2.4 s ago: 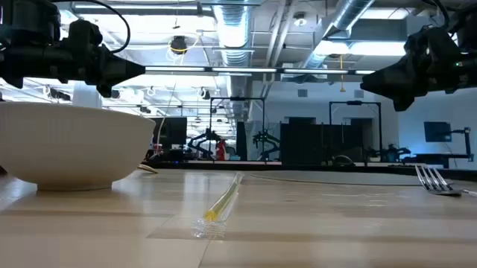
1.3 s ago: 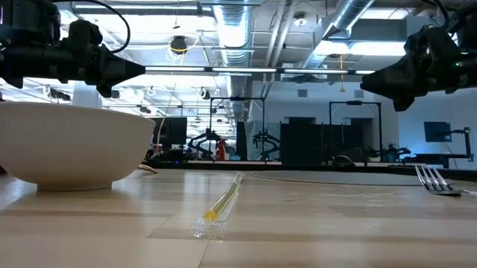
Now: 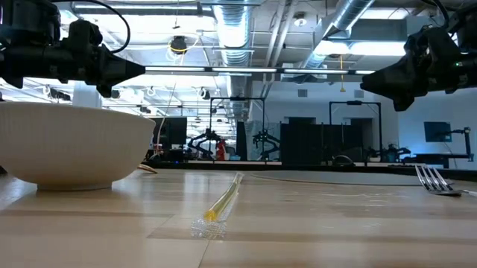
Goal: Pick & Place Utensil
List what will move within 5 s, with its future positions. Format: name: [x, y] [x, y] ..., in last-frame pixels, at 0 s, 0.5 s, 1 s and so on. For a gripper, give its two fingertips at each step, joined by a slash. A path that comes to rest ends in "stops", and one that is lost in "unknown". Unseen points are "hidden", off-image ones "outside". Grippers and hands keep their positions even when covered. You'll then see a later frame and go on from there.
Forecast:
robot's left gripper: [145, 71]/[145, 70] [145, 71]/[145, 70] [145, 71]/[145, 70] [145, 71]/[145, 70] [145, 71]/[145, 70] [145, 71]/[145, 70] [143, 46]/[143, 45] [144, 27]/[144, 26] [176, 33]/[178, 29] [177, 55]/[179, 52] [177, 59]/[178, 55]

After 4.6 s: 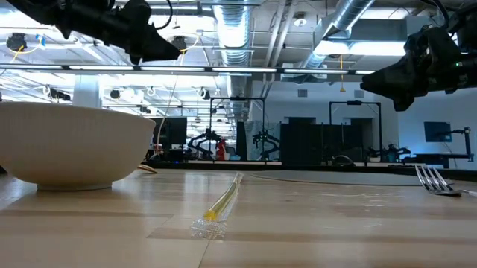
white ribbed bowl: [71, 144] [71, 144] [71, 144] [71, 144] [71, 144] [71, 144] [71, 144] [71, 144] [71, 144] [87, 130] [133, 99]
robot's left gripper: [177, 57]/[178, 54] [177, 59]/[178, 55] [177, 60]/[178, 56] [178, 55]/[177, 49] [176, 54]/[176, 48] [151, 68]/[147, 58] [141, 112]/[136, 102] [138, 121]/[131, 116] [128, 126]/[121, 120] [115, 147]/[111, 145] [161, 103]/[161, 102]
robot's right gripper: [362, 80]/[360, 85] [362, 80]/[360, 85] [362, 73]/[360, 79] [366, 38]/[365, 44] [339, 22]/[338, 30] [295, 33]/[295, 38] [289, 38]/[290, 43] [289, 39]/[290, 43] [289, 39]/[290, 44] [289, 39]/[290, 44] [288, 26]/[288, 30]

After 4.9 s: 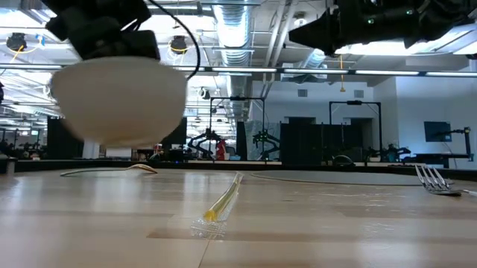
white ribbed bowl: [119, 100] [189, 91] [188, 112] [186, 113] [186, 114] [188, 115] [218, 115] [255, 116] [300, 117] [333, 141] [340, 154]
robot's left gripper: [147, 114]/[146, 113] [182, 99]/[182, 99] [174, 104]/[175, 104] [171, 102]/[171, 102] [172, 101]/[172, 101] [175, 101]/[176, 101] [178, 98]/[180, 98] stops
robot's right gripper: [289, 33]/[289, 36] [263, 30]/[260, 33] [208, 74]/[206, 74] [201, 118]/[200, 113] [203, 113]/[201, 109] [205, 114]/[204, 112] [207, 115]/[207, 115] [242, 100]/[242, 100] [291, 104]/[291, 104] [317, 120]/[317, 120] [322, 138]/[323, 137]

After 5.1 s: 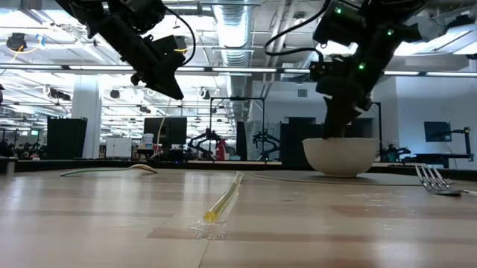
green-handled gold utensil: [110, 170] [110, 170] [110, 170] [110, 170] [110, 170] [110, 170] [110, 170] [117, 166] [175, 119] [186, 105] [187, 107]
robot's left gripper: [178, 97]/[181, 97] [179, 97]/[181, 97] [173, 107]/[175, 107] [127, 142]/[127, 141] [111, 154]/[113, 152] [106, 164]/[108, 163] [109, 164]/[111, 163] [113, 168]/[113, 168] [170, 121]/[170, 121] [184, 106]/[184, 106] [183, 108]/[183, 108]
robot's right gripper: [322, 139]/[324, 139] [328, 137]/[330, 137] [300, 88]/[302, 89] [291, 58]/[292, 58] [288, 81]/[289, 81] [285, 83]/[287, 83] [285, 83]/[287, 83] [281, 79]/[282, 78] [254, 62]/[255, 62] [203, 89]/[203, 84] [186, 109]/[185, 102]

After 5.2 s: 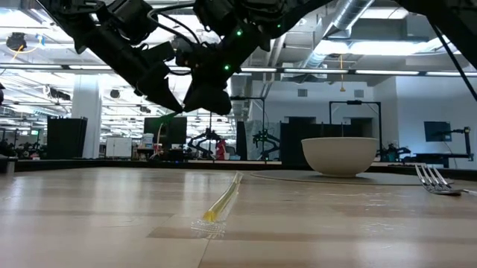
green-handled gold utensil: [188, 108] [188, 110] [189, 111] [189, 110] [191, 110] [209, 111] [246, 83] [292, 61] [319, 94] [320, 123] [325, 138]
robot's left gripper: [181, 111]/[181, 111] [182, 110]/[182, 110] [183, 109]/[183, 109] [185, 107]/[185, 107] [185, 106]/[185, 106] [185, 98]/[186, 98] [177, 61]/[178, 59] [177, 74]/[178, 73] stops
robot's right gripper: [185, 108]/[185, 102] [189, 110]/[189, 108] [190, 111]/[190, 109] [189, 112]/[189, 109] [190, 111]/[190, 110] [200, 117]/[200, 117] [237, 87]/[237, 86] [301, 59]/[301, 59] [310, 92]/[310, 92] [305, 124]/[305, 123] [325, 146]/[326, 146]

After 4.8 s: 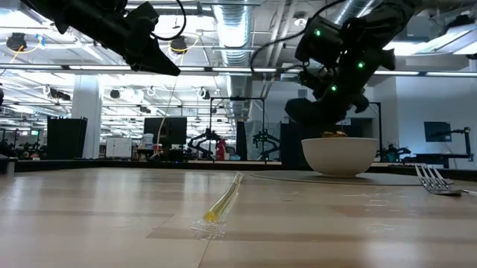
green-handled gold utensil: [322, 131] [329, 143] [332, 147] stops
robot's left gripper: [177, 74]/[178, 73] [177, 74]/[178, 73] [177, 73]/[178, 73] [178, 73]/[179, 72] [181, 65]/[183, 64] [181, 64]/[180, 62] stops
robot's right gripper: [309, 134]/[310, 134] [322, 145]/[324, 145] [316, 142]/[321, 140] [289, 84]/[294, 84] [295, 88]/[300, 88] [317, 90]/[324, 93] [352, 104]/[363, 107] [404, 140]/[420, 140] [447, 152]/[466, 149] [471, 187]/outside outside

